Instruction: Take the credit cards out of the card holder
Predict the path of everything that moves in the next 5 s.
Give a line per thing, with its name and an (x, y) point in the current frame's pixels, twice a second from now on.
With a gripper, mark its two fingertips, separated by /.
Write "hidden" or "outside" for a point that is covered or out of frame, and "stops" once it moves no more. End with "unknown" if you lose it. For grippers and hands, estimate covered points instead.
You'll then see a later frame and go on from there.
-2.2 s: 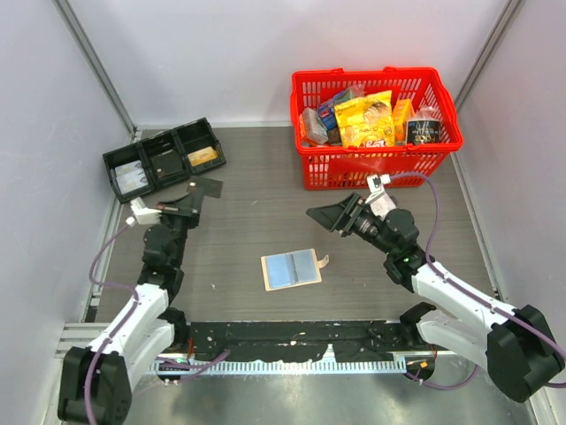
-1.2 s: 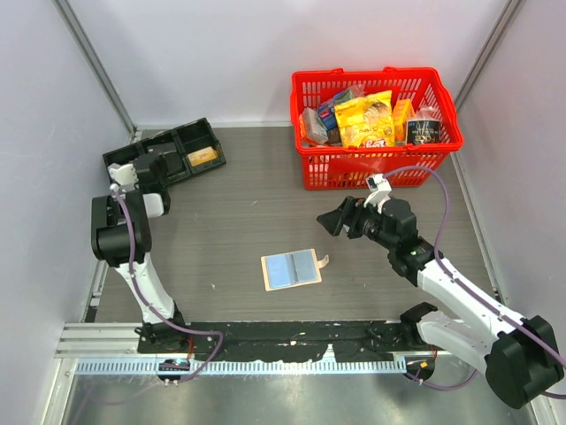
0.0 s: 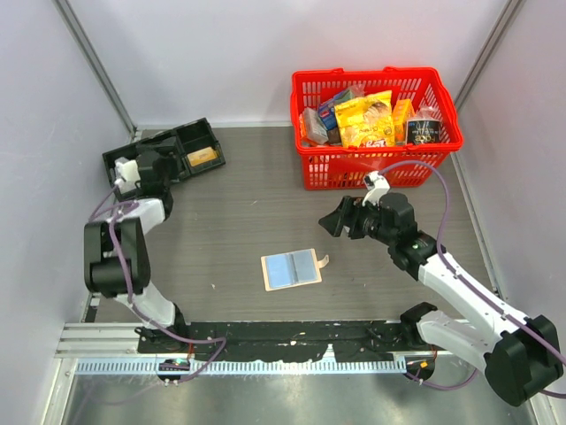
robot's left gripper: (177, 160)/(173, 139) (224, 200)/(240, 185) (249, 253)/(265, 246) (265, 266)/(273, 264) (274, 273)/(276, 272) (279, 273)/(281, 273) (272, 266)/(278, 264) (286, 267)/(286, 267) (285, 271)/(285, 271) stops
robot's right gripper: (321, 221)/(341, 220) (319, 237)/(338, 237) (297, 257)/(315, 254) (300, 263)/(315, 261) (302, 264)/(309, 263) (282, 265)/(287, 263) (290, 260)/(298, 258) (296, 258)/(302, 258) (298, 268)/(302, 268) (297, 268)/(297, 268) (301, 265)/(302, 265)

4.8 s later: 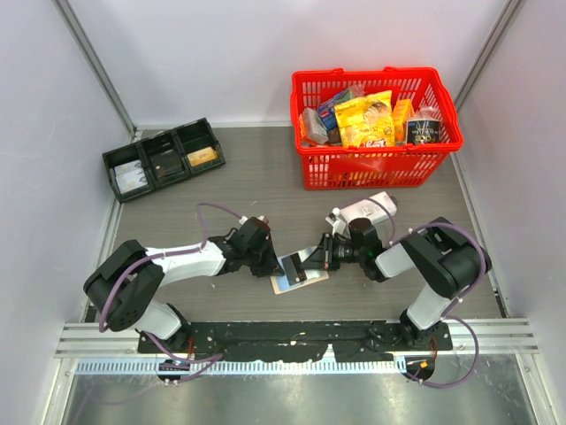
black credit card: (294, 269) (294, 269) (300, 262) (313, 235) (322, 214) (320, 213) (310, 219) (288, 236) (281, 258) (287, 263) (288, 243)
robot's left gripper: (283, 273)/(283, 273) (283, 273)/(283, 273) (283, 273)/(283, 273) (275, 253)/(290, 248) (282, 221)/(297, 218) (309, 224)/(315, 225) (308, 225)/(308, 225) (276, 239)/(276, 239) (276, 264)/(276, 264) (281, 270)/(281, 271) (263, 237)/(282, 250)
robot's right gripper: (301, 266)/(301, 266) (297, 267)/(300, 267) (306, 261)/(306, 261) (320, 231)/(320, 231) (331, 210)/(331, 210) (325, 215)/(325, 215) (321, 220)/(323, 221) (310, 227)/(322, 211) (302, 258)/(305, 236) (294, 265)/(294, 264) (294, 243)/(294, 243)

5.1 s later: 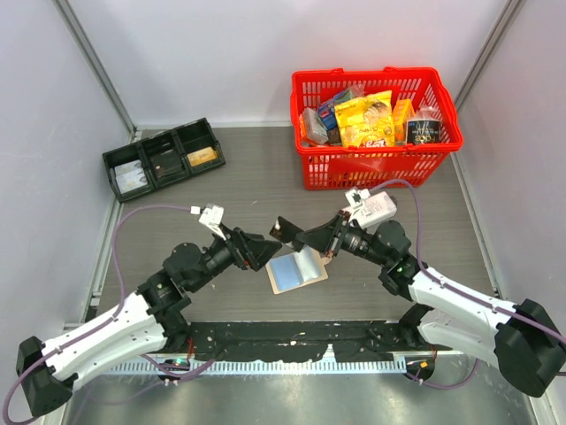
black credit card: (288, 234) (294, 218) (288, 212) (238, 196) (170, 174) (161, 153) (159, 153) (162, 160) (165, 164) stops
robot's left gripper: (265, 236)/(281, 242) (282, 226)/(289, 225) (290, 218)/(290, 218) (229, 193)/(229, 193) (167, 192)/(167, 192) (157, 143)/(157, 143) (161, 154)/(161, 154) (167, 170)/(158, 149) (166, 167)/(170, 141) (120, 227)/(151, 209) (113, 248)/(146, 228)
robot's right gripper: (297, 235)/(297, 235) (302, 220)/(302, 221) (303, 220)/(303, 220) (313, 213)/(323, 217) (346, 208)/(370, 210) (365, 202)/(395, 206) (366, 202)/(397, 206) (372, 200)/(403, 205) (403, 199)/(436, 208) (431, 210)/(465, 223) (436, 215)/(469, 229)

